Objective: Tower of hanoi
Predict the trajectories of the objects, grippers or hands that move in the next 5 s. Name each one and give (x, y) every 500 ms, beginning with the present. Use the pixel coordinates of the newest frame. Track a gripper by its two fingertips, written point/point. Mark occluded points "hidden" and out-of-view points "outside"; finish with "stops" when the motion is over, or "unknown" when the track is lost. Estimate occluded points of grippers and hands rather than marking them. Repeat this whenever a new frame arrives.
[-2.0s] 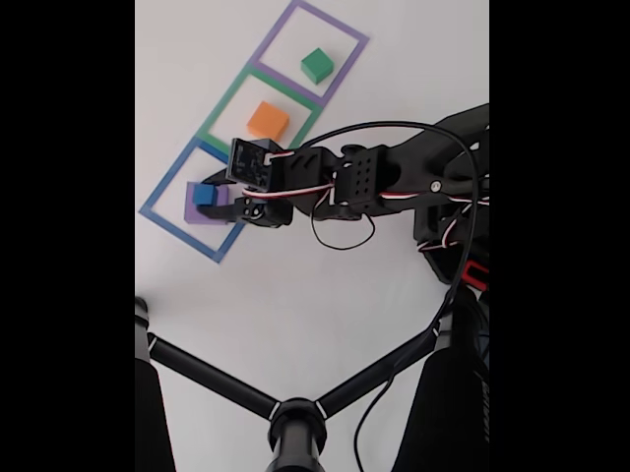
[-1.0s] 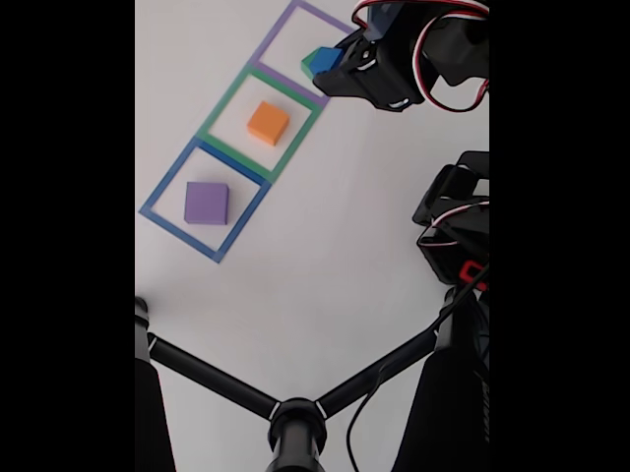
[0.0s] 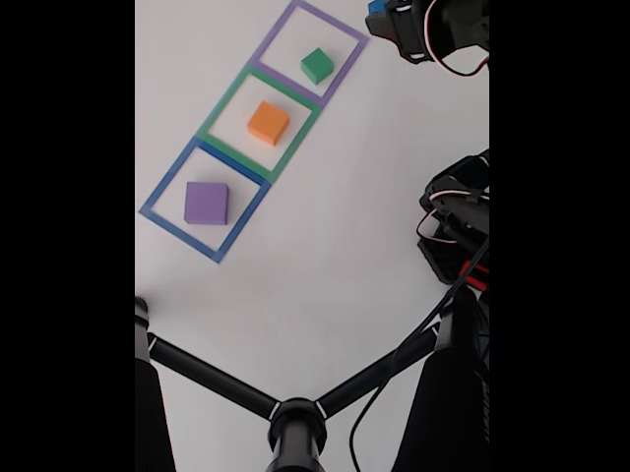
small blue cube: (382, 9) (354, 26) (340, 36) (326, 46) (318, 50) (316, 53) stops
black robot gripper: (367, 21)/(392, 1) (341, 34)/(364, 20) (326, 44)/(349, 30) (312, 54)/(334, 39) (304, 58)/(326, 43) (303, 60)/(324, 45) (303, 63)/(325, 48) (296, 63)/(323, 45) (292, 59)/(321, 39) (308, 44)/(325, 29) (339, 72)/(350, 56)

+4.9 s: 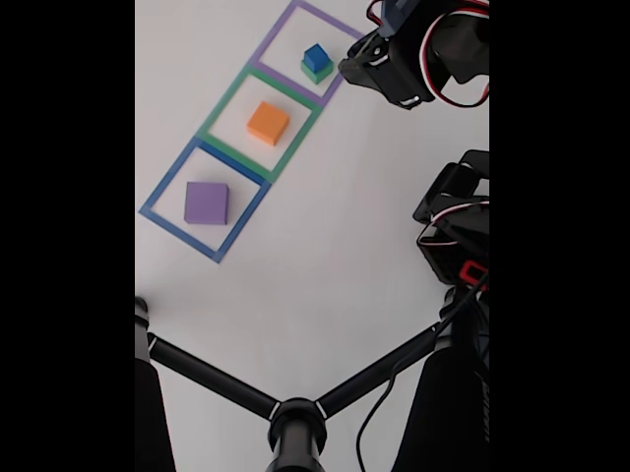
black robot gripper: (341, 67)/(350, 52) (321, 103)/(338, 76) (271, 143)/(305, 90) (263, 145)/(300, 91) (265, 147)/(300, 95) (253, 147)/(287, 95) (253, 150)/(285, 100) (252, 154)/(282, 106) (251, 149)/(279, 106) (251, 142)/(276, 105) (252, 141)/(274, 106)

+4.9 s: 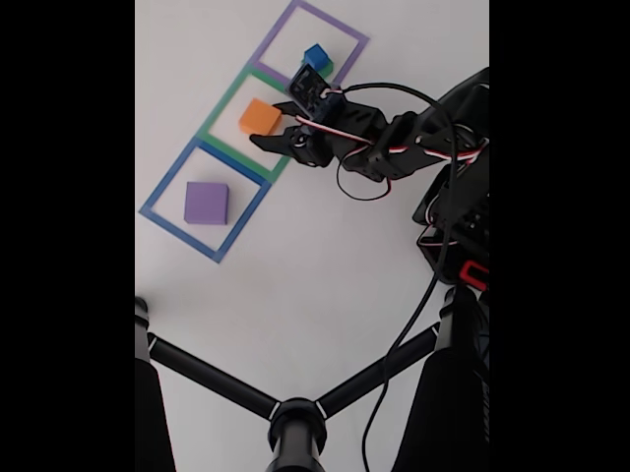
orange cube: (260, 119) (261, 129) (272, 150) (266, 179) (231, 196) (209, 204) (204, 202) (205, 199) (202, 197) (198, 201) (197, 201)
black robot gripper: (250, 138)/(274, 105) (256, 152)/(276, 108) (269, 176)/(284, 122) (266, 206)/(274, 149) (232, 221)/(238, 170) (208, 226)/(215, 182) (202, 223)/(209, 180) (203, 220)/(210, 178) (199, 218)/(206, 177) (195, 222)/(203, 181) (194, 221)/(202, 180)

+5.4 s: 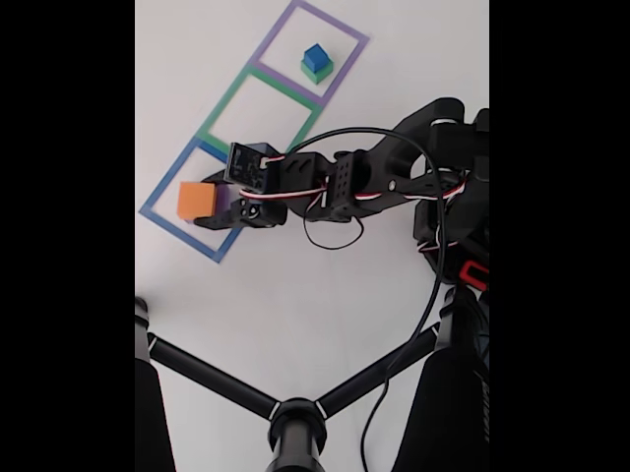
black robot gripper: (195, 222)/(203, 181) (197, 224)/(204, 181) (198, 229)/(205, 181) (190, 234)/(196, 179) (209, 179)/(214, 147) (252, 128)/(260, 106) (301, 83)/(312, 65) (350, 37)/(363, 23) (341, 30)/(375, 4) (313, 50)/(365, 17) (299, 67)/(351, 33)

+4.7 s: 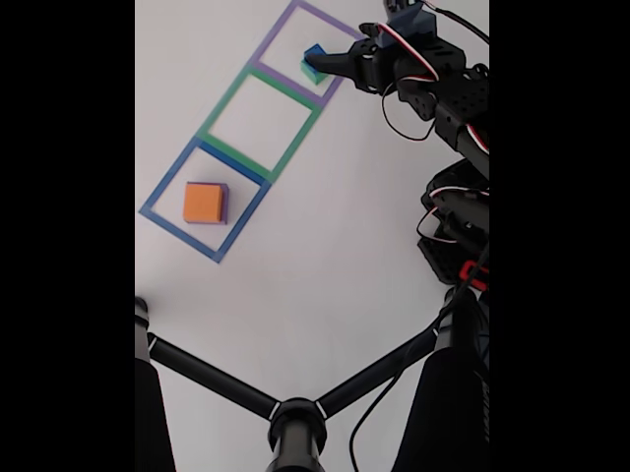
small blue cube: (316, 58) (316, 58) (316, 58) (316, 58) (316, 58) (318, 55) (313, 57) (297, 42) (296, 55) (287, 73) (276, 94)
black robot gripper: (305, 59)/(360, 28) (294, 72)/(345, 37) (281, 75)/(327, 39) (282, 77)/(328, 42) (287, 72)/(327, 44) (304, 60)/(326, 45) (300, 62)/(321, 47) (285, 51)/(306, 31) (283, 68)/(304, 40) (274, 85)/(294, 59) (264, 102)/(282, 81)

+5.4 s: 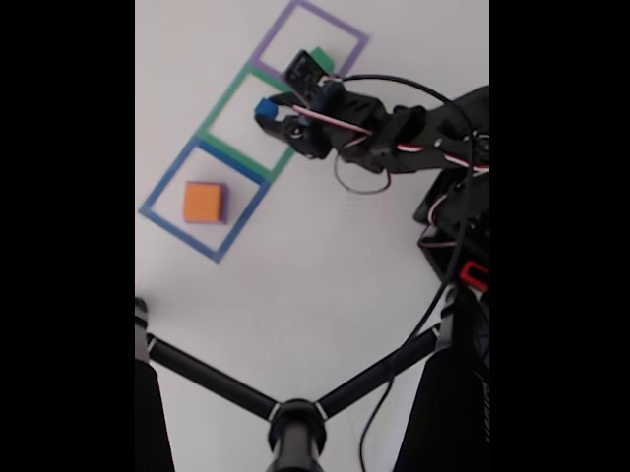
small blue cube: (267, 110) (273, 116) (277, 123) stops
black robot gripper: (256, 116)/(272, 98) (262, 123)/(278, 104) (267, 129)/(281, 111) (261, 123)/(279, 98) (284, 94)/(303, 67) (351, 47)/(368, 24) (373, 40)/(406, 10) (334, 57)/(384, 24) (306, 70)/(358, 37) (295, 76)/(345, 43) (288, 81)/(337, 46)

